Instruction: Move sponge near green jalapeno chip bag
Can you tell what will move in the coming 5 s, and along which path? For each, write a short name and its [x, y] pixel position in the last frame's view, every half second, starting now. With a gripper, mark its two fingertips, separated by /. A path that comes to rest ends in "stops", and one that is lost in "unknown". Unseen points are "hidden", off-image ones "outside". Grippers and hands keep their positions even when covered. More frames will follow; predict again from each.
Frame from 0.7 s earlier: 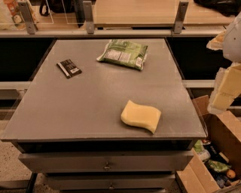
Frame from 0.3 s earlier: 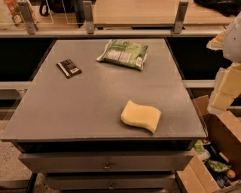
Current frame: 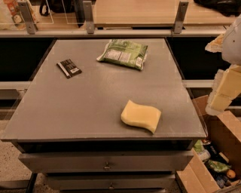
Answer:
yellow sponge: [141, 116] [141, 116] [141, 116] [141, 116] [141, 116] [141, 116] [141, 116] [141, 116] [139, 114] [137, 111] [136, 108]
robot gripper: [206, 49]/[209, 112] [204, 60]/[205, 123] [200, 71]/[197, 134] [197, 70]/[191, 133] [186, 70]/[177, 133] [172, 77]/[165, 137] [160, 83]/[155, 137] [150, 90]/[146, 136] [144, 96]/[141, 129] [141, 100]/[139, 122] [139, 97]/[138, 118]

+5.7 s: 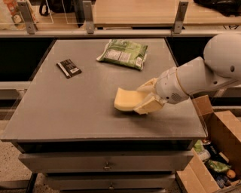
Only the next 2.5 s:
yellow sponge: [133, 101] [134, 87] [137, 76] [141, 69] [142, 67] [142, 66]
robot gripper: [137, 90]/[136, 111] [138, 78]/[137, 96] [141, 69]/[140, 84] [144, 64]/[143, 76] [145, 62]/[144, 74] [146, 61]/[144, 73]

